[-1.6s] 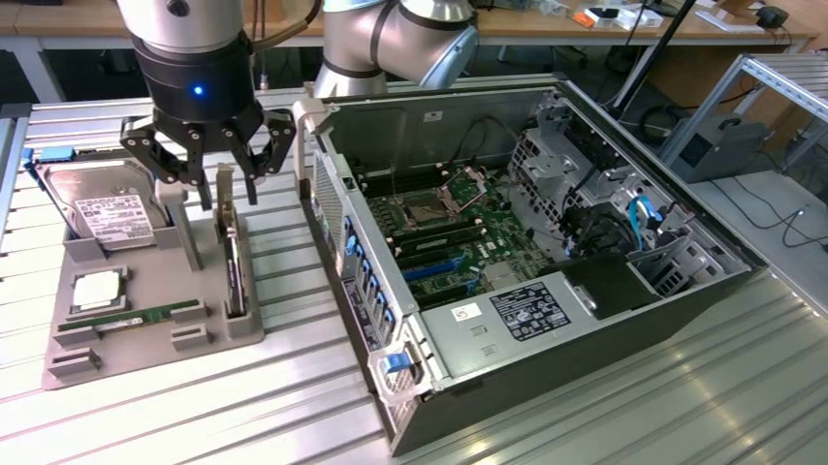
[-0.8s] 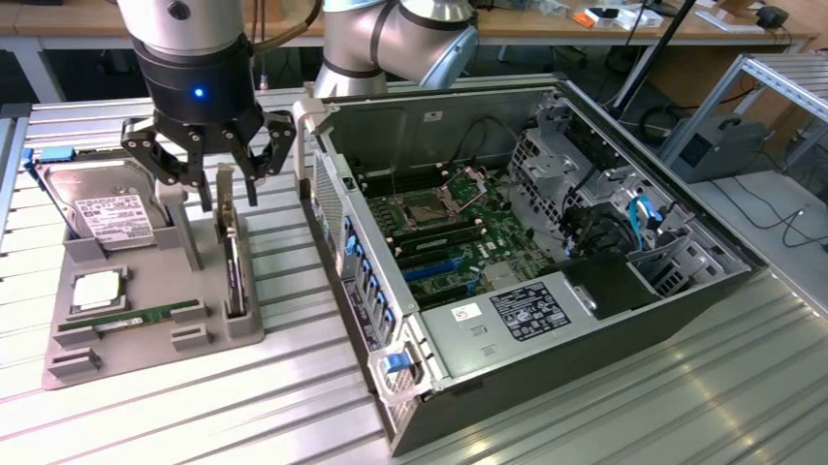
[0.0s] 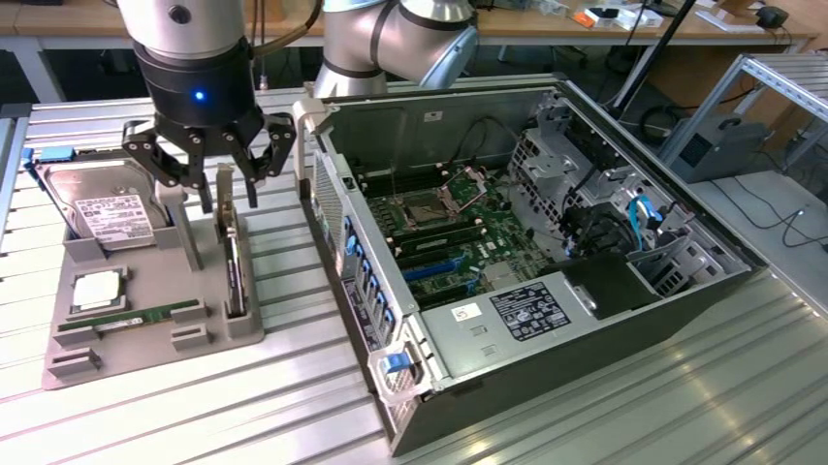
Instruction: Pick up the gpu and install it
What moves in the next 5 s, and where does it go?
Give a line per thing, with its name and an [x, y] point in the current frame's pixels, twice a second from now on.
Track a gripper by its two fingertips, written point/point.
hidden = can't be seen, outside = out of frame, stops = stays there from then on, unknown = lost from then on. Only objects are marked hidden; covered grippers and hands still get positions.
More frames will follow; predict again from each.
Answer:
gripper: [250, 201]/[210, 205] [250, 202]/[210, 207] [251, 205]/[211, 210] [251, 207]/[211, 212] [251, 208]/[212, 213] [252, 210]/[212, 214] [252, 211]/[212, 216] stops

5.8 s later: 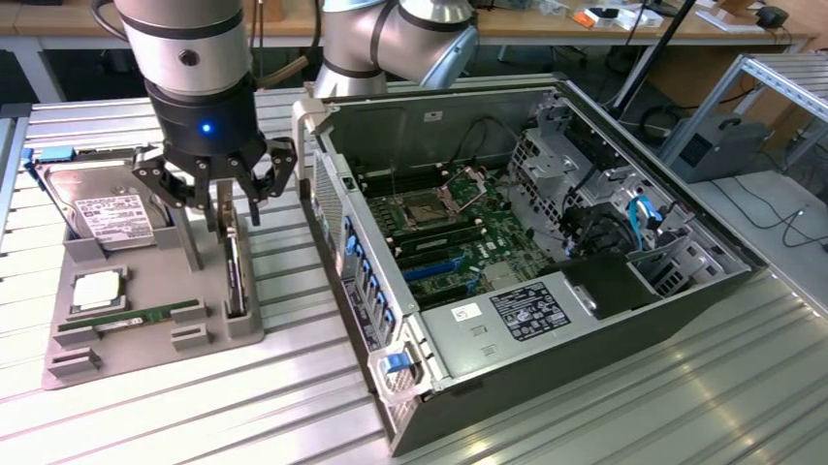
gripper: [253, 219]/[214, 224] [253, 220]/[214, 225] [253, 221]/[215, 226] [253, 222]/[215, 227] [253, 223]/[215, 228] [254, 225]/[215, 229] [254, 226]/[216, 230] [254, 228]/[216, 233] [254, 231]/[217, 236] stops

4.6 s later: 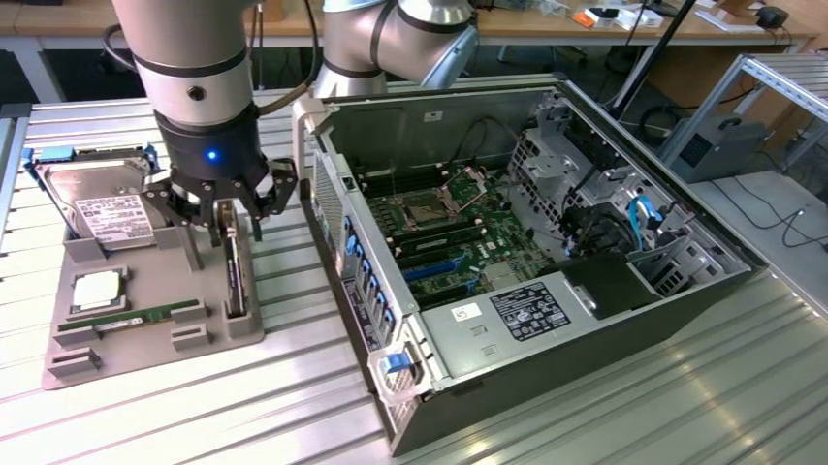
gripper: [255, 235]/[218, 240] [254, 237]/[217, 242] [253, 240]/[216, 245] [253, 243]/[217, 248] [254, 246]/[218, 251] [254, 248]/[218, 253] [253, 250]/[217, 256] stops

